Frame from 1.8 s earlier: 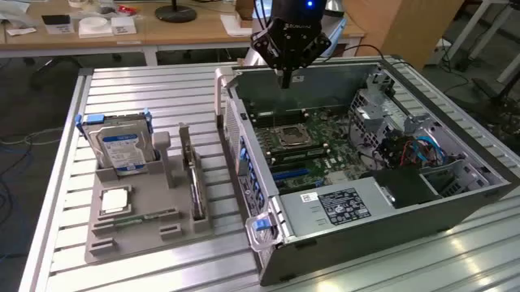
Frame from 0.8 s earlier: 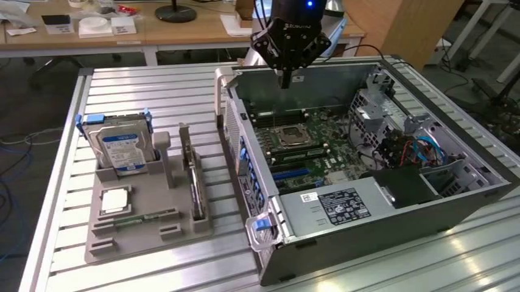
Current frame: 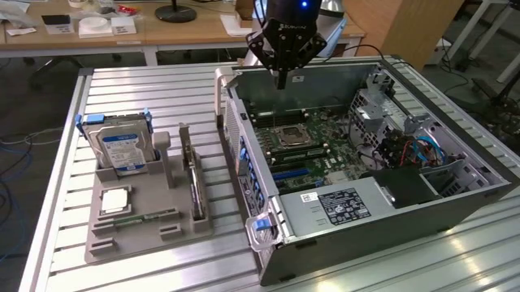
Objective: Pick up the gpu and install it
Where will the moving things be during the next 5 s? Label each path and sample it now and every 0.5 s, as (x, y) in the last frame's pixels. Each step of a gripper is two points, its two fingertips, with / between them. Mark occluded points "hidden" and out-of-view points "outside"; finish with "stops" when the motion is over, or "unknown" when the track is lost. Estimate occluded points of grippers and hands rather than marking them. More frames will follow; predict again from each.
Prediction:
gripper: (278, 86)/(278, 86) (274, 87)/(274, 87) (270, 88)/(270, 88) (267, 88)/(267, 88) (264, 89)/(264, 89) (261, 89)/(261, 89) (258, 90)/(257, 90) (254, 91)/(253, 91) (250, 91)/(250, 91) (246, 92)/(246, 92) (242, 92)/(242, 92)

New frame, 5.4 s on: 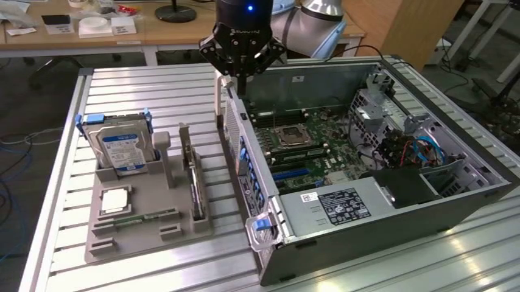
gripper: (240, 93)/(239, 93) (235, 93)/(234, 93) (229, 94)/(229, 94) (225, 95)/(225, 95) (222, 96)/(222, 96) (220, 96)/(219, 96) (213, 98)/(213, 98) (205, 99)/(204, 99) (198, 101)/(197, 101) (192, 101)/(192, 101) (187, 102)/(187, 102)

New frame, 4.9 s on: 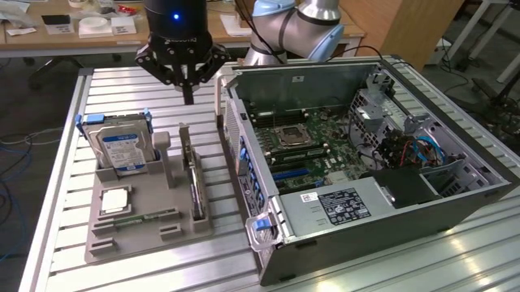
gripper: (188, 102)/(188, 102) (185, 103)/(184, 103) (185, 103)/(184, 103) (185, 108)/(185, 108) (186, 114)/(186, 114) (188, 120)/(187, 120) (188, 125)/(188, 125) (188, 126)/(187, 126) (184, 127)/(183, 127) stops

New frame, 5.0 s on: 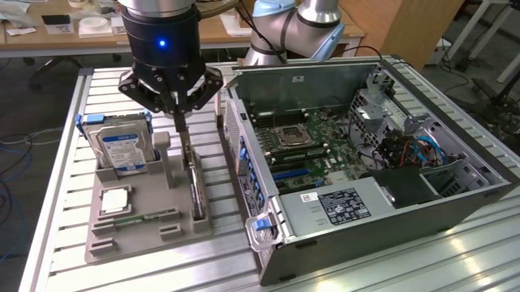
gripper: (181, 129)/(181, 129) (181, 129)/(181, 129) (181, 129)/(181, 129) (183, 129)/(178, 129) (189, 128)/(172, 129) (192, 129)/(170, 130) (192, 133)/(171, 135) (193, 137)/(171, 139) (193, 141)/(172, 143) (193, 145)/(173, 146) (194, 148)/(173, 150)

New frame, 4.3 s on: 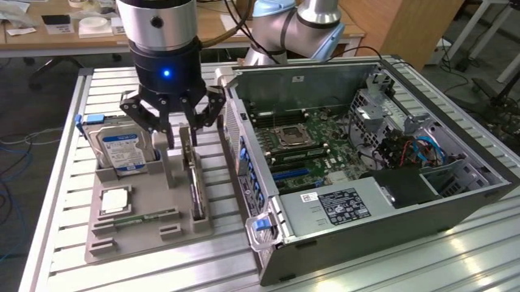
gripper: (193, 144)/(173, 145) (194, 147)/(173, 149) (194, 150)/(174, 152) (194, 154)/(174, 156) (195, 157)/(175, 159) (195, 159)/(176, 161) (195, 161)/(176, 163) (197, 161)/(178, 163) (198, 162)/(179, 164) (200, 164)/(181, 166) (200, 167)/(181, 169)

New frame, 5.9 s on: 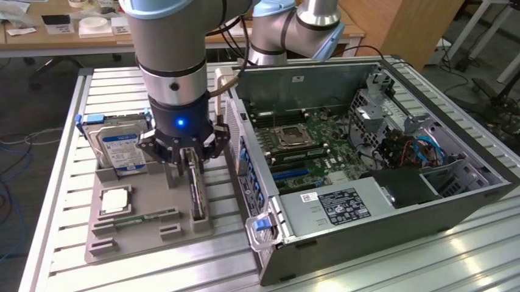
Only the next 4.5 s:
gripper: (200, 170)/(182, 172) (201, 174)/(182, 176) (201, 177)/(183, 179) (201, 179)/(183, 181) (201, 180)/(183, 182) stops

